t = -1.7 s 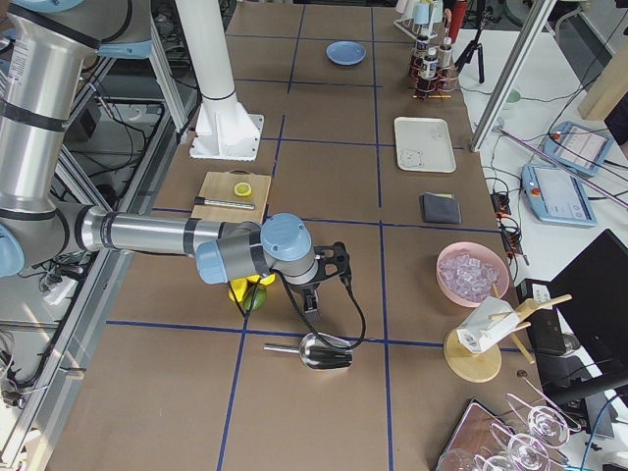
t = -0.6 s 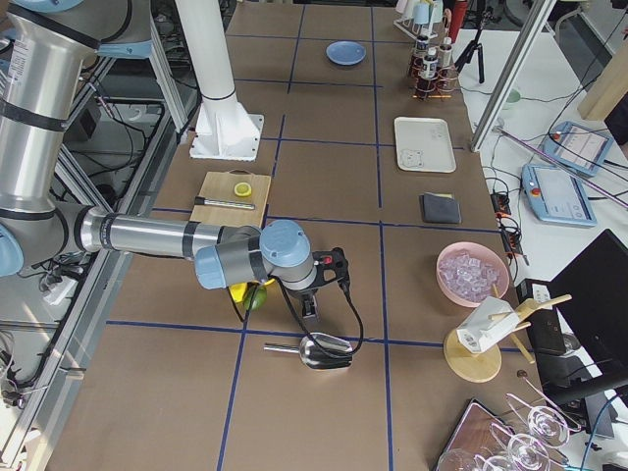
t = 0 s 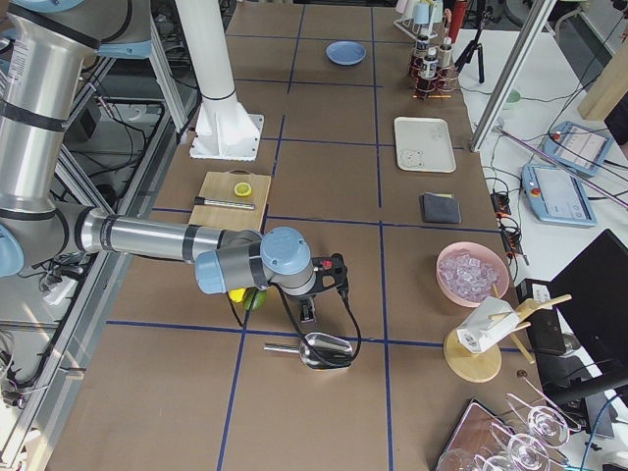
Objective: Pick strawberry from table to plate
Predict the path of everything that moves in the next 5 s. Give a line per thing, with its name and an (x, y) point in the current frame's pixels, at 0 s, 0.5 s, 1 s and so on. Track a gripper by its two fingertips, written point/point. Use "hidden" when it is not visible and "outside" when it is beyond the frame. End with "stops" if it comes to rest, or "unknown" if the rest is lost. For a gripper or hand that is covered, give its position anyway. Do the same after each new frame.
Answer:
blue plate: (345, 53) (345, 53) (345, 53) (345, 53) (345, 60) (345, 73) (345, 86) (339, 107) (329, 131) (326, 139) (324, 140)
left gripper: (309, 327)/(309, 324) (308, 322)/(308, 319) (307, 319)/(307, 316) (309, 318)/(309, 315) (309, 317)/(309, 314) (310, 316)/(310, 313) (311, 314)/(311, 311) (312, 313)/(312, 310) (314, 311)/(314, 309) (313, 301)/(313, 297) (311, 286)/(311, 282)
right gripper: outside outside (345, 28)/(345, 26) (345, 41)/(345, 38) (345, 53)/(345, 50) (345, 64)/(345, 62) (345, 75)/(345, 73) (338, 95)/(338, 93) (328, 117)/(328, 115) (325, 123)/(325, 120) (325, 121)/(325, 118)

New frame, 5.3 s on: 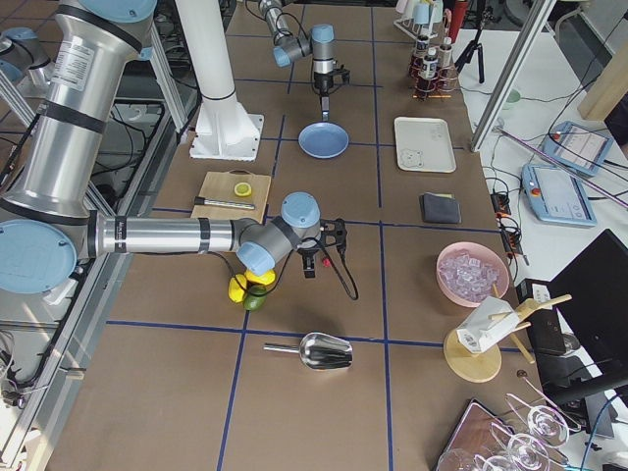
red strawberry: (327, 261) (327, 261) (327, 261) (327, 258) (329, 239) (331, 219) (328, 178) (324, 154) (323, 148) (322, 142) (322, 140)
left gripper: (310, 278)/(310, 274) (314, 278)/(314, 273) (318, 278)/(318, 272) (321, 275)/(321, 268) (323, 253)/(323, 247) (325, 231)/(326, 226) (323, 188)/(323, 184) (319, 163)/(317, 159) (319, 155)/(316, 152) (319, 146)/(315, 144) (319, 143)/(315, 141)
right gripper: (325, 121)/(325, 117) (325, 120)/(325, 116) (325, 120)/(325, 116) (325, 120)/(325, 116) (325, 118)/(325, 114) (325, 116)/(325, 113) (329, 99)/(329, 96) (332, 84)/(332, 81) (334, 77)/(334, 74) (336, 70)/(336, 68) (337, 68)/(337, 65)

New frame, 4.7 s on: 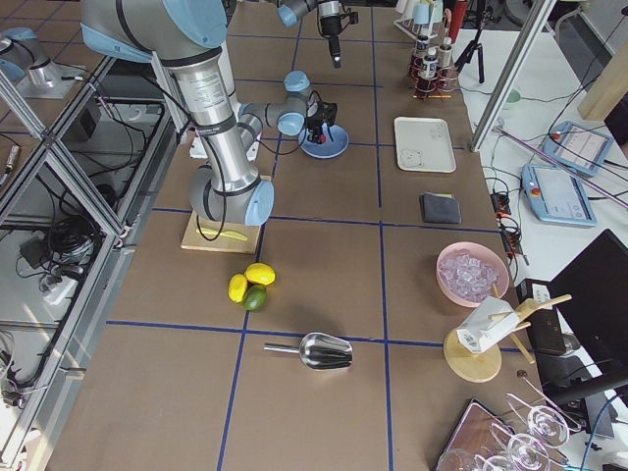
left gripper: (319, 142)/(315, 140) (319, 143)/(315, 141) (320, 144)/(315, 142) (318, 142)/(313, 140) (316, 138)/(311, 136) (314, 134)/(308, 132) (324, 170)/(321, 168) (328, 220)/(327, 218) (329, 272)/(328, 269) (330, 317)/(330, 314) (328, 317)/(328, 314)
right gripper: (337, 68)/(337, 65) (337, 68)/(337, 65) (337, 68)/(337, 65) (337, 68)/(337, 65) (337, 68)/(337, 65) (337, 69)/(337, 66) (343, 50)/(343, 47) outside outside outside outside

